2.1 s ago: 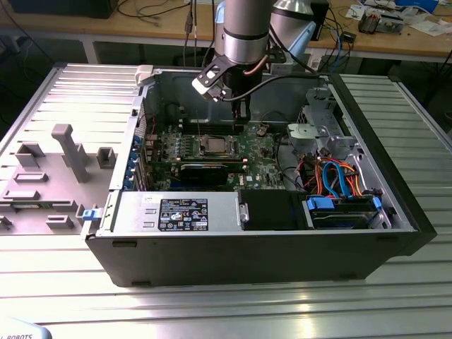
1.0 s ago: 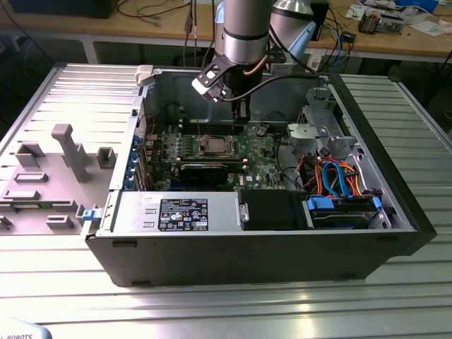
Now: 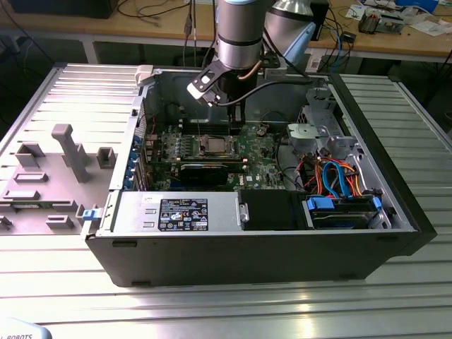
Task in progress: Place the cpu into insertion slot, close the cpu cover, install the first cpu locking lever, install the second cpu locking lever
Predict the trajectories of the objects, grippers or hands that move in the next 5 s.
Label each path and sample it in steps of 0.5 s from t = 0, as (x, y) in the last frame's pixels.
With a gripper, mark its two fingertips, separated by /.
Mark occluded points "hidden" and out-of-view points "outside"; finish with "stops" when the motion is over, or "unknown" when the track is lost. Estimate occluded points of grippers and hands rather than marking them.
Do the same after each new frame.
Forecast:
gripper: (234, 134)/(234, 134) (231, 135)/(231, 135) (231, 135)/(231, 135) (231, 135)/(231, 135) (231, 135)/(231, 135) (226, 136)/(226, 136) (220, 138)/(220, 138) stops

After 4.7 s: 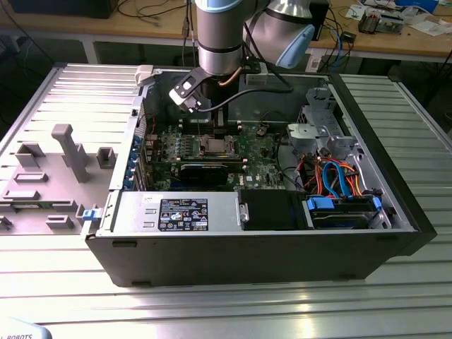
metal cpu locking lever: (226, 145) (225, 145) (224, 145) (222, 146) (220, 148) stops
gripper: (219, 138)/(219, 138) (219, 138)/(219, 138) (216, 138)/(216, 138) (214, 139)/(214, 139) (210, 142)/(210, 141) (207, 144)/(207, 144) (207, 145)/(207, 145) (208, 143)/(208, 143) (214, 144)/(214, 143) stops

